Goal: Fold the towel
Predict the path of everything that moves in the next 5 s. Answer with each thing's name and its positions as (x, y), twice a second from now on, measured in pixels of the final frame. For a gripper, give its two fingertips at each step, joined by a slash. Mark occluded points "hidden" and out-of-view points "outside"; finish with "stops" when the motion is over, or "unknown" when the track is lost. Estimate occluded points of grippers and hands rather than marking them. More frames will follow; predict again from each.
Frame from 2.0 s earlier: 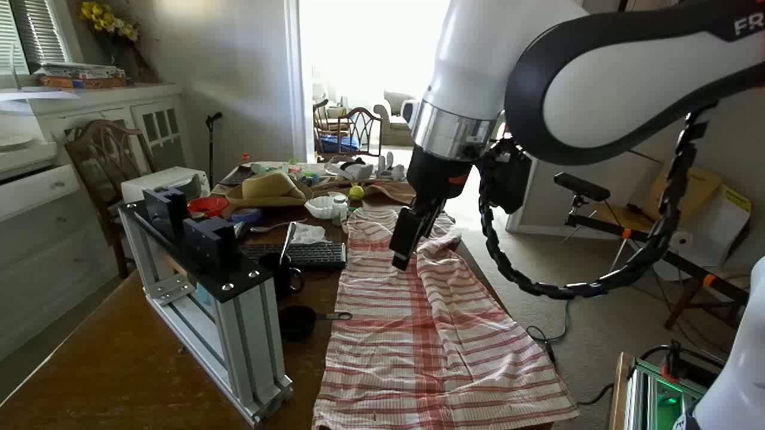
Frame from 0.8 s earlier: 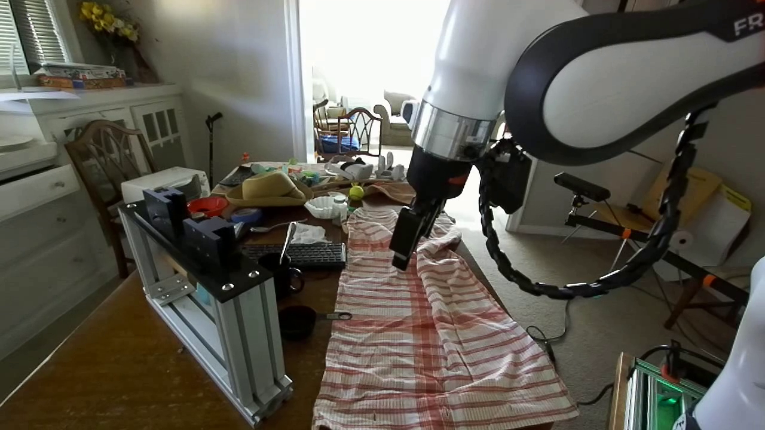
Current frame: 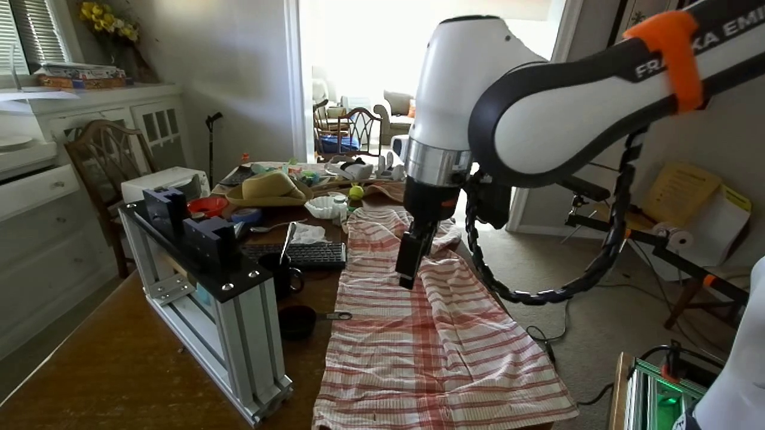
gripper: (423, 254)/(408, 285) (425, 292)/(427, 326) (427, 317)/(436, 353) (425, 324)/(432, 360) (425, 324)/(432, 360) (425, 324)/(432, 360) (425, 324)/(432, 360) (418, 334)/(425, 372) (410, 365)/(415, 409) (406, 388)/(409, 419) (404, 403)/(404, 407)

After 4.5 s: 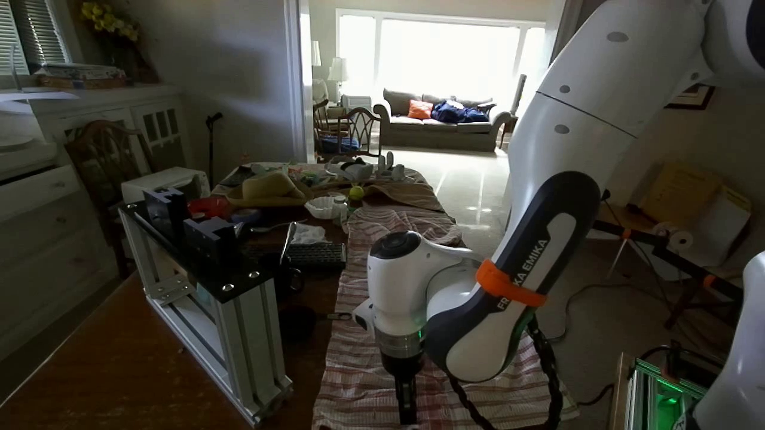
red and white striped towel: (423, 331) (424, 330) (424, 330) (418, 331) (409, 341) (408, 350) (411, 341) (415, 310) (419, 260) (419, 253) (417, 260)
gripper: (405, 390)/(408, 418) (404, 404)/(404, 408) (415, 387)/(416, 391) (411, 336)/(412, 340) (412, 358)/(414, 363) (421, 403)/(425, 408) (414, 358)/(417, 363) (426, 217)/(429, 219) (448, 150)/(450, 151) (429, 159)/(430, 161) (429, 170)/(428, 172)

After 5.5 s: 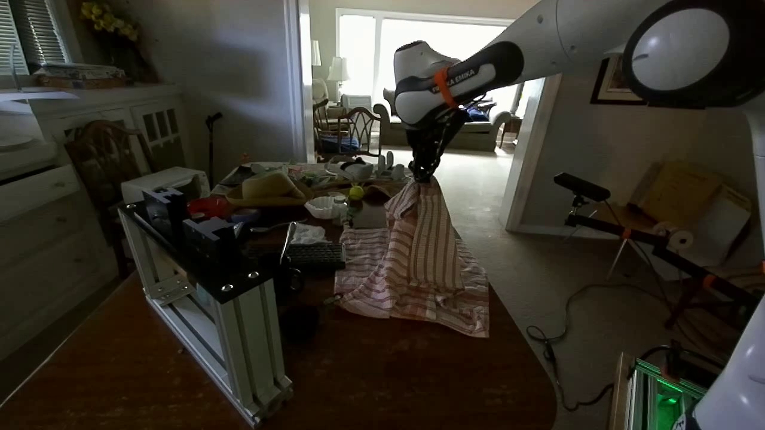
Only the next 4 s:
gripper: (429, 180)/(428, 182) (427, 179)/(426, 180) (427, 180)/(426, 181) (420, 196)/(419, 197) (419, 206)/(417, 208) (409, 182)/(398, 193) (413, 184)/(400, 202) (421, 202)/(410, 221) (425, 206)/(415, 226)

